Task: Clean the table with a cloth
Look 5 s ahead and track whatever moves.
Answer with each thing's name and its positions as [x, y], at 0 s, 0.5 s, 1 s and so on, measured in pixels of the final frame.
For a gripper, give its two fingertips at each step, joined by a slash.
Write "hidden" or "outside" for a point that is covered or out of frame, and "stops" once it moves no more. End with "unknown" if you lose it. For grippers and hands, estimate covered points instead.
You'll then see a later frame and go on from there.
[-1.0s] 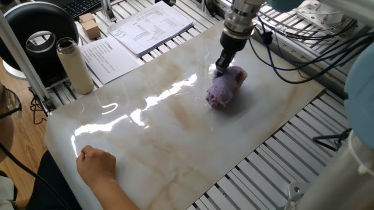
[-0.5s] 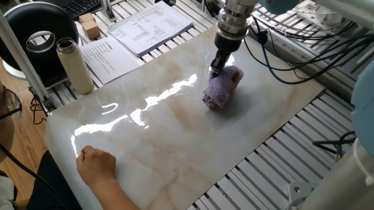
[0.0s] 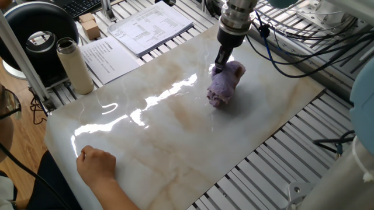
purple cloth: [225, 83] [220, 83] [201, 78] [182, 74] [170, 73] [170, 78] [176, 88] [185, 95] [196, 100] [206, 106] [213, 114]
gripper: [218, 72]/[219, 72] [213, 71]/[213, 71] [195, 65]/[195, 65] [174, 60]/[174, 60] [164, 60]/[165, 60] [160, 63]/[160, 63] [166, 73]/[167, 73] [186, 88]/[186, 88] [202, 95]/[202, 95] [205, 95]/[205, 95] [214, 106]/[214, 106]

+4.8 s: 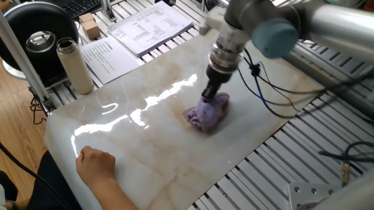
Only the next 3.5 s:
purple cloth: [207, 111] [221, 117] [236, 111] [225, 103] [217, 97] [212, 95] [207, 94] [203, 93]
gripper: [207, 102]/[207, 101] [224, 108]/[224, 108] [236, 96]/[236, 96] [231, 90]/[231, 90] [201, 86]/[201, 86] [195, 89]/[199, 71] [204, 85]/[206, 66] [216, 79]/[218, 58]

